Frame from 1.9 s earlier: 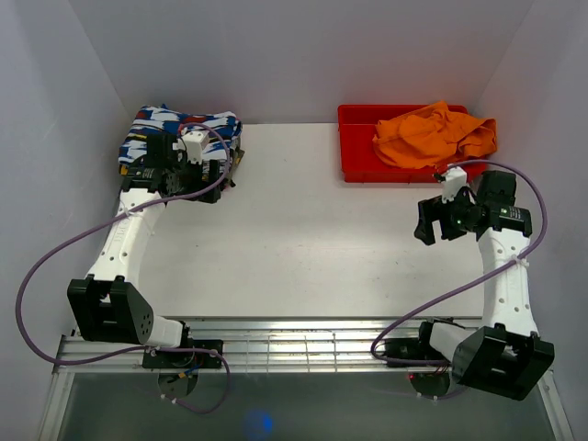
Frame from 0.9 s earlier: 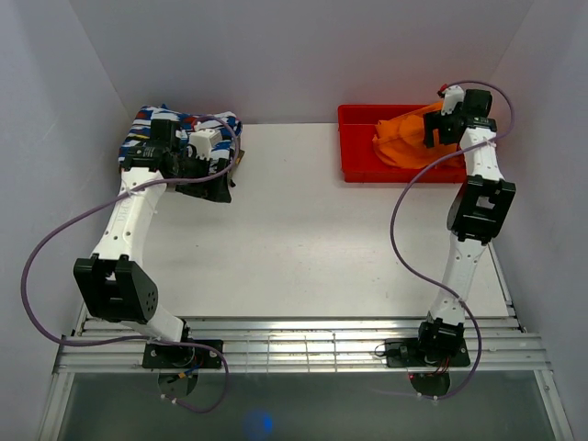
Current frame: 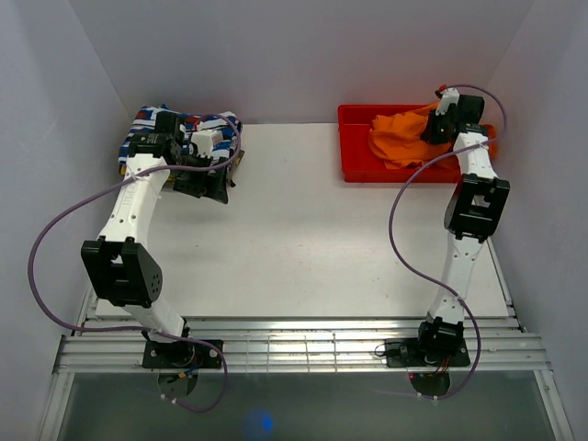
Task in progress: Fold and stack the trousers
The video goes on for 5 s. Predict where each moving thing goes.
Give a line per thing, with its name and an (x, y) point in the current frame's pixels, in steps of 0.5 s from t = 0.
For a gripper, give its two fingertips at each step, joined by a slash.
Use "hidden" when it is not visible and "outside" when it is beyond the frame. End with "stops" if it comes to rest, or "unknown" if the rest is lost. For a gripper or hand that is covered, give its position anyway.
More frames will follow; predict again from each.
orange trousers: (429, 138) (432, 93) (401, 145) (338, 223) (320, 244) (320, 244) (321, 241) (348, 240) (370, 240) (383, 243) (387, 245)
robot's left gripper: (203, 195)/(227, 201) (204, 188)/(229, 194) (201, 179)/(225, 181) (202, 181)/(226, 184) (214, 218)/(233, 224) (223, 225)/(240, 225) (235, 224)/(252, 219) (236, 219)/(252, 214) (156, 206)/(173, 201) (241, 238)/(246, 247) (252, 252)/(252, 267)
robot's right gripper: (422, 136)/(423, 136) (448, 41)/(450, 41) (438, 48)/(439, 47) (318, 204)/(329, 196) (341, 201)/(360, 182) (306, 210)/(315, 189) (295, 222)/(299, 207) (316, 187)/(316, 186) (417, 201)/(418, 200) (452, 179)/(454, 178) (468, 182)/(470, 182)

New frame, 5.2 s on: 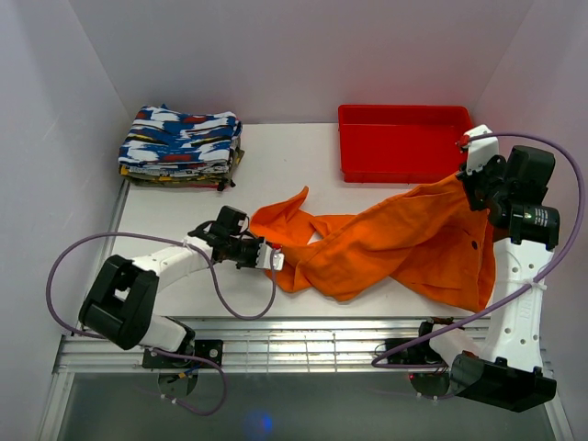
orange trousers: (387, 245) (380, 249) (381, 248) (368, 246) (367, 248) (366, 249) (366, 249) (366, 249) (363, 249) (345, 245) (328, 257)
robot's left gripper: (268, 257)/(267, 262) (250, 265)/(250, 265) (232, 227)/(232, 227) (262, 185)/(262, 185) (255, 183)/(267, 198) (273, 266)/(278, 281) (271, 261)/(277, 277) (268, 260)/(276, 275) (266, 280)/(266, 280) (181, 254)/(181, 254) (120, 245)/(120, 245)
robot's right gripper: (468, 185)/(470, 185) (464, 197)/(466, 196) (471, 197)/(473, 196) (466, 191)/(468, 191) (456, 189)/(483, 179) (468, 283)/(496, 277) (462, 304)/(479, 302) (473, 299)/(473, 299) (477, 293)/(477, 293) (494, 292)/(494, 292) (507, 294)/(507, 294)

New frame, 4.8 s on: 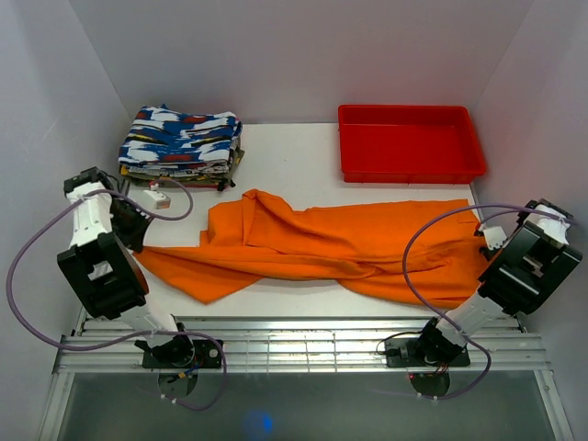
orange trousers: (335, 251) (322, 262) (324, 263) (325, 261) (327, 257) (329, 254) (326, 258) (326, 260) (322, 264) stops
robot's left gripper: (141, 250)/(141, 250) (119, 245)/(119, 245) (129, 239)/(140, 250) (188, 217)/(199, 227) (206, 251)/(216, 256) (217, 206)/(217, 206) (180, 244)/(197, 249) (158, 244)/(175, 248) (165, 272)/(165, 272) (156, 254)/(168, 276) (202, 239)/(214, 257)
robot's right gripper: (503, 295)/(503, 295) (506, 294)/(506, 294) (502, 299)/(524, 291) (477, 257)/(497, 249) (447, 288)/(458, 283) (457, 293)/(469, 287) (461, 294)/(473, 287) stops

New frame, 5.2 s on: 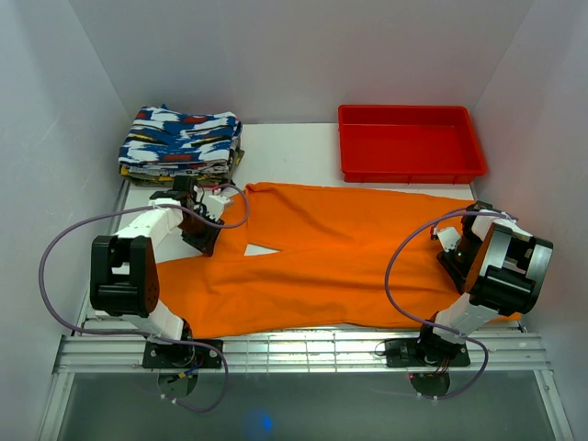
robot's left gripper: (204, 249)/(213, 254) (190, 230)/(190, 230) (151, 234)/(154, 230) (136, 220)/(154, 218) (153, 244)/(170, 251) (151, 226)/(151, 226) (135, 184)/(152, 191) (162, 241)/(175, 244) (167, 230)/(180, 229) (138, 237)/(157, 238) (145, 281)/(160, 279)
robot's right gripper: (461, 292)/(471, 287) (463, 292)/(471, 287) (465, 292)/(473, 288) (464, 281)/(472, 277) (454, 266)/(462, 262) (453, 265)/(461, 261) (452, 266)/(461, 262) (447, 256)/(455, 253) (448, 259)/(456, 256) (449, 245)/(459, 241) (449, 277)/(456, 273)

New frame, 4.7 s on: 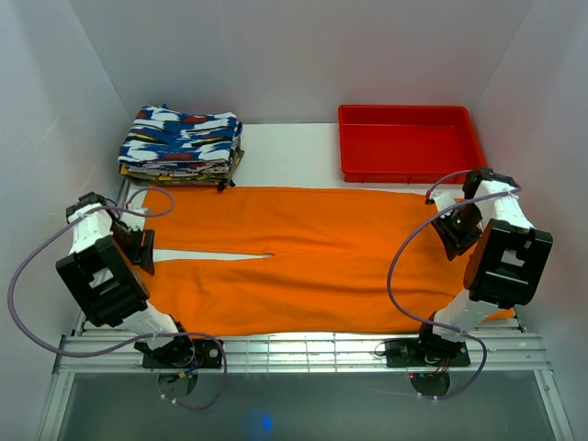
robot's left gripper: (136, 272)/(154, 271) (145, 261)/(159, 259) (179, 238)/(196, 237) (148, 270)/(166, 262) (175, 244)/(175, 244) (199, 253)/(223, 258) (171, 245)/(189, 244) (181, 263)/(193, 260) (199, 266)/(204, 265) (178, 263)/(187, 262) (180, 274)/(189, 271)
robot's right gripper: (449, 259)/(457, 255) (452, 274)/(458, 271) (452, 266)/(458, 263) (450, 265)/(456, 262) (451, 265)/(457, 262) (449, 264)/(456, 261) (448, 268)/(454, 265) stops

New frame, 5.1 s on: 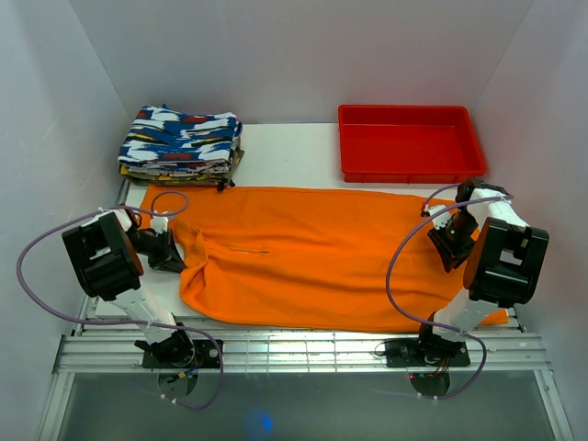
orange trousers: (325, 257) (317, 258) (307, 261) (305, 262) (305, 262) (305, 262) (305, 264) (303, 272) stops
robot's left gripper: (187, 270)/(187, 270) (134, 283)/(134, 283) (112, 310)/(114, 310) (87, 249)/(116, 248) (89, 171)/(111, 170) (155, 202)/(166, 200) (158, 230)/(161, 230) (136, 247)/(148, 247) (122, 191)/(139, 196) (130, 191)/(142, 201) (141, 196)/(149, 209)
robot's right gripper: (447, 271)/(453, 268) (448, 272)/(454, 269) (448, 278)/(453, 275) (446, 278)/(450, 276) (448, 174)/(461, 168) (425, 216)/(431, 214) (423, 236)/(427, 234) (430, 253)/(441, 242) (445, 217)/(456, 204) (446, 227)/(448, 223) (446, 225)/(446, 225)

